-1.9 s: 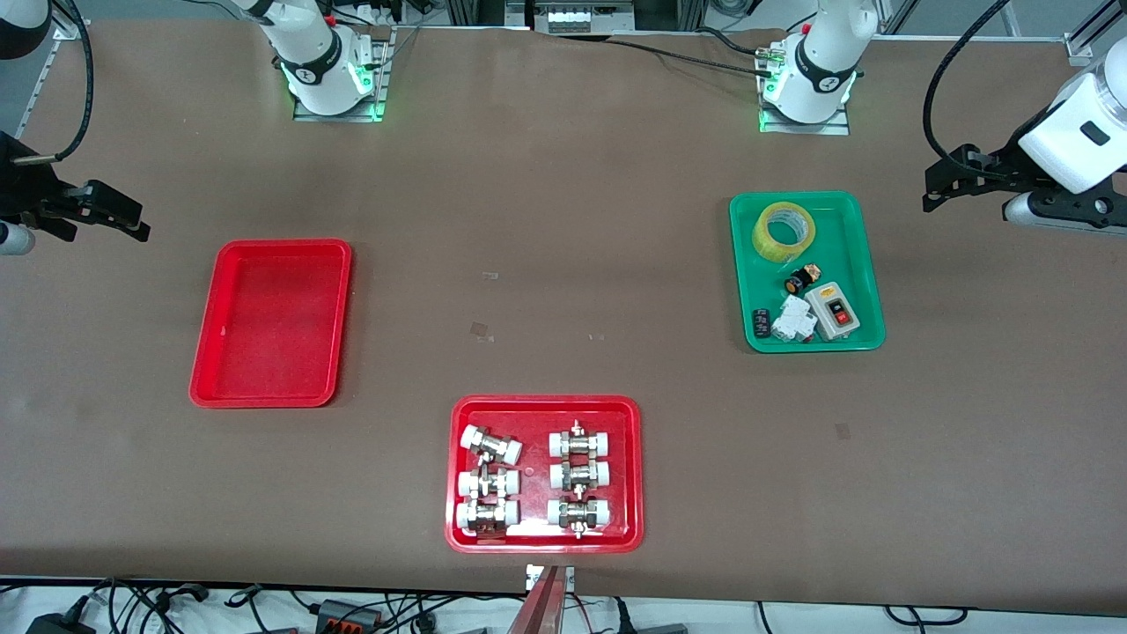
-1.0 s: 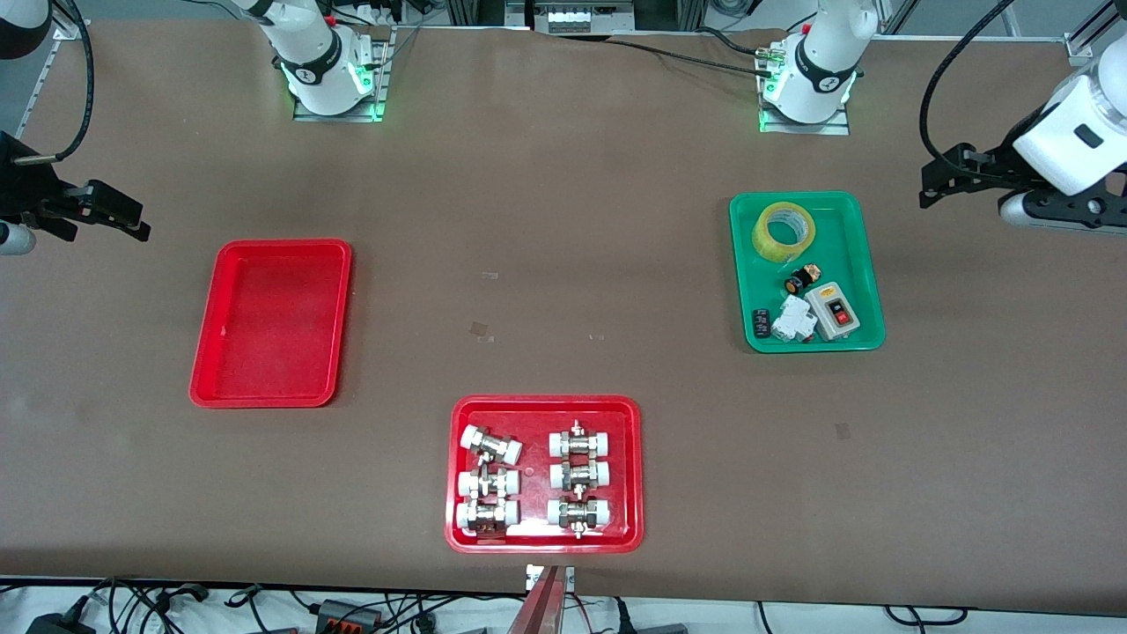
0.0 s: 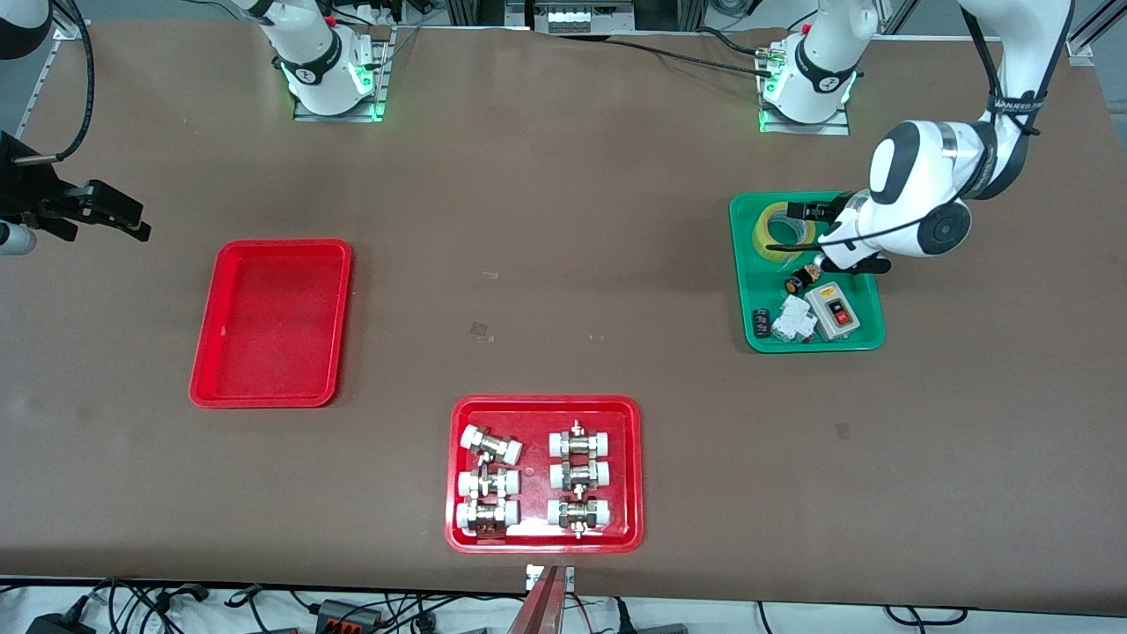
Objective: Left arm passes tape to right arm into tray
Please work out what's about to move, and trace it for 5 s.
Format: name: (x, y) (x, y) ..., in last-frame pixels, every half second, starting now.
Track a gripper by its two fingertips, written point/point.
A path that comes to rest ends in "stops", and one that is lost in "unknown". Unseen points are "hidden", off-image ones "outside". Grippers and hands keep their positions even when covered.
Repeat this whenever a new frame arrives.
yellow tape roll: (784, 231) (784, 231) (783, 231) (780, 229) (792, 226) (680, 190) (566, 170) (534, 175) (541, 185) stops
robot's left gripper: (792, 208)/(836, 209) (788, 217)/(825, 217) (797, 219)/(812, 219) (800, 222)/(809, 221) (818, 219)/(828, 220) (702, 180)/(713, 182) (577, 144)/(588, 146) (561, 163)/(572, 163) (570, 171)/(580, 171) stops
robot's right gripper: (76, 235)/(144, 235) (77, 235)/(145, 236) (77, 235)/(145, 236) (77, 235)/(145, 236) (78, 235)/(145, 236) (92, 237)/(155, 236) (172, 252)/(224, 246) (263, 247)/(308, 231) (405, 214)/(446, 191) (490, 198)/(537, 171) (495, 206)/(541, 181)

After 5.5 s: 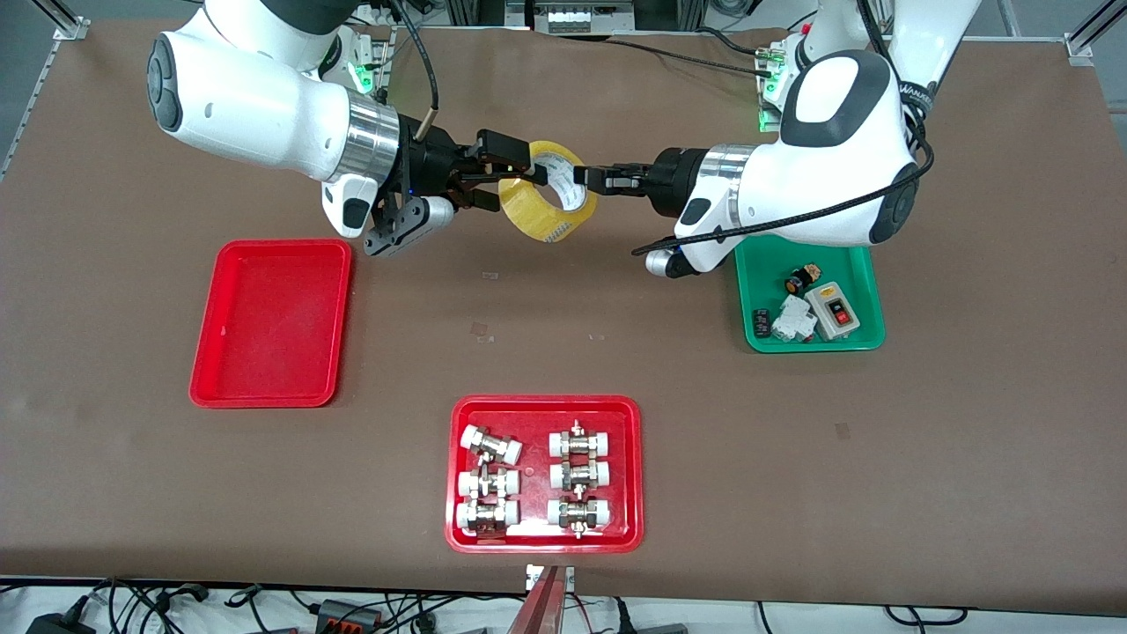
yellow tape roll: (548, 192) (548, 193) (546, 198) (505, 241) (344, 326) (316, 326) (289, 326) (274, 321) (269, 320) stops
robot's left gripper: (574, 175)/(585, 175) (575, 176)/(585, 176) (592, 176)/(618, 174) (734, 200)/(779, 193) (850, 214)/(910, 223) (895, 185)/(965, 198) (909, 186)/(978, 199) (938, 204)/(1009, 214) (950, 213)/(1023, 219) (957, 214)/(1030, 219) (964, 216)/(1037, 219)
robot's right gripper: (500, 203)/(544, 179) (514, 199)/(541, 184) (514, 202)/(541, 187) (480, 243)/(505, 234) (304, 322)/(318, 327) (253, 325)/(262, 328) (257, 324)/(265, 325) (258, 317)/(270, 318) (247, 319)/(275, 315) (198, 320)/(244, 314) (132, 301)/(190, 294)

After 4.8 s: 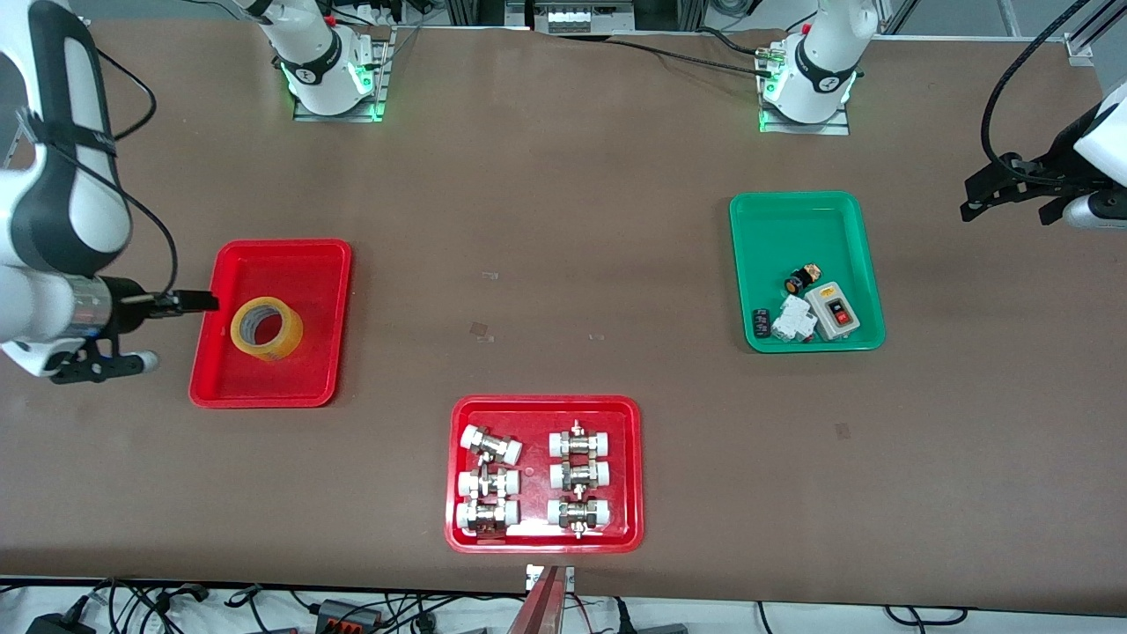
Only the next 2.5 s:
robot's right gripper: (162, 312)/(215, 305) (84, 295)/(151, 287) (54, 311)/(126, 305) (37, 320)/(112, 321) (38, 292)/(114, 294) (63, 249)/(134, 251)

